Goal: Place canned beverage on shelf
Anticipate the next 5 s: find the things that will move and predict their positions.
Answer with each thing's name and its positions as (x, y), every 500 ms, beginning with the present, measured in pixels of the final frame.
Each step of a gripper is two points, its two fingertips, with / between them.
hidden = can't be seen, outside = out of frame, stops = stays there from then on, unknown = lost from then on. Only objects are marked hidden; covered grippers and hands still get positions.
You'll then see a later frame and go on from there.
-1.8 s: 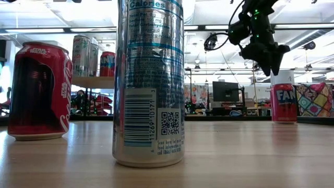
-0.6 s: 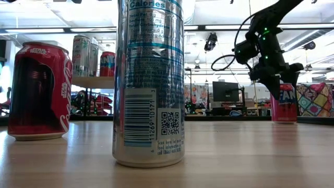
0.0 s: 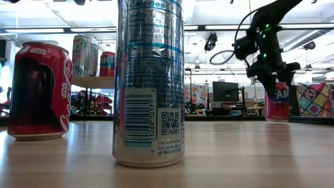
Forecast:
red Fanta can: (277, 102) (248, 76) (220, 50) (191, 23) hidden hidden hidden (114, 3) hidden hidden hidden
robot's left gripper: outside outside outside (148, 4)/outside (155, 19)/(162, 18) (153, 25)/(159, 27) (152, 26)/(157, 26) outside outside outside outside
robot's right gripper: (274, 96)/(285, 93) (255, 67)/(267, 72) (218, 21)/(222, 37) (189, 13)/(192, 32) (165, 13)/(170, 31) (157, 13)/(163, 31) (157, 3)/(163, 25) outside/(167, 2) outside outside outside

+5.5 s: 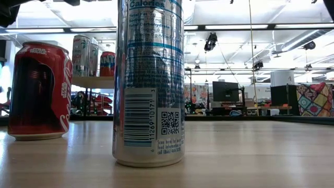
red Fanta can: hidden hidden (89, 1) (93, 2) (100, 3) (110, 9) (109, 16) (108, 23) (105, 26) (103, 28) (102, 28)
robot's left gripper: outside outside outside outside outside outside outside outside outside (100, 6)/outside (108, 10)/outside
robot's right gripper: outside outside outside outside outside outside outside/(115, 7) (107, 7)/(114, 16) (98, 8)/(104, 17) stops

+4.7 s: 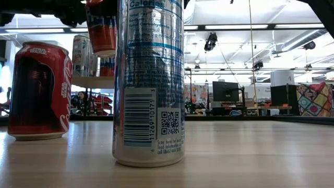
red Fanta can: (102, 27) (102, 29) (102, 29) (101, 28) (100, 27) (99, 26) (99, 26) (97, 26) (100, 37) (102, 43) (103, 47)
robot's left gripper: (104, 9)/outside (108, 10)/(105, 2) (108, 11)/(105, 1) (107, 10)/outside (105, 7)/outside (103, 9)/outside (102, 9)/outside (102, 7)/(106, 1) (105, 19)/(111, 16) (107, 32)/(114, 31) (108, 33)/(115, 30)
robot's right gripper: (97, 10)/(102, 17) (96, 10)/(101, 17) (96, 9)/(102, 18) (95, 9)/(103, 20) (98, 13)/(107, 26) (102, 10)/(110, 23) outside/(133, 6) outside/(165, 5) (168, 0)/(171, 16) outside/(175, 16) (172, 2)/(174, 18)

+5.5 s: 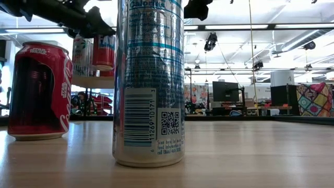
red Fanta can: (104, 51) (105, 54) (106, 56) (106, 57) stops
robot's left gripper: (107, 35)/(114, 33) (106, 40)/(114, 38) (108, 43)/(117, 41) (108, 41)/(117, 40) (108, 34)/(116, 33) (114, 24)/(116, 22) (108, 44)/(108, 44) (103, 46)/(103, 46) (107, 30)/(107, 30) (105, 22)/(105, 22) (105, 36)/(105, 36)
robot's right gripper: (171, 2)/(174, 17) (170, 2)/(174, 18) (171, 2)/(173, 18) (171, 2)/(173, 18) (171, 2)/(174, 18) (171, 2)/(174, 18) (171, 2)/(174, 18) (171, 3)/(174, 19) (172, 6)/(174, 22) (179, 5)/(182, 20) (182, 8)/(185, 22)

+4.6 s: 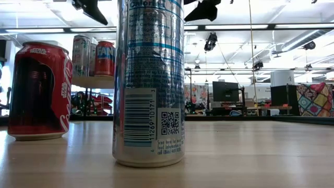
robot's left gripper: (106, 24)/(106, 24) (106, 37)/(106, 37) (107, 43)/(107, 43) (105, 44)/(105, 44) (105, 41)/(105, 41) (103, 41)/(103, 41) (101, 46)/(101, 46) (99, 46)/(99, 46) (97, 46)/(97, 46) (98, 45)/(98, 45) (100, 47)/(100, 47)

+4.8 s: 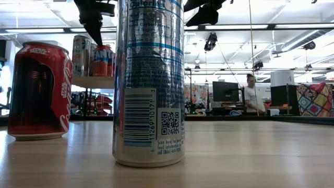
robot's left gripper: (100, 46)/(100, 46) (99, 48)/(99, 48) (99, 48)/(99, 48) (101, 41)/(101, 41) (108, 17)/(108, 17) outside (114, 3)/(114, 3) outside outside outside outside
robot's right gripper: (183, 12)/(186, 26) (183, 12)/(186, 26) (183, 12)/(186, 26) (183, 13)/(186, 27) (184, 17)/(187, 31) (184, 8)/(187, 26) (190, 4)/(196, 29) (204, 23)/(216, 46) (244, 33)/(256, 46) (277, 2)/(293, 19) outside

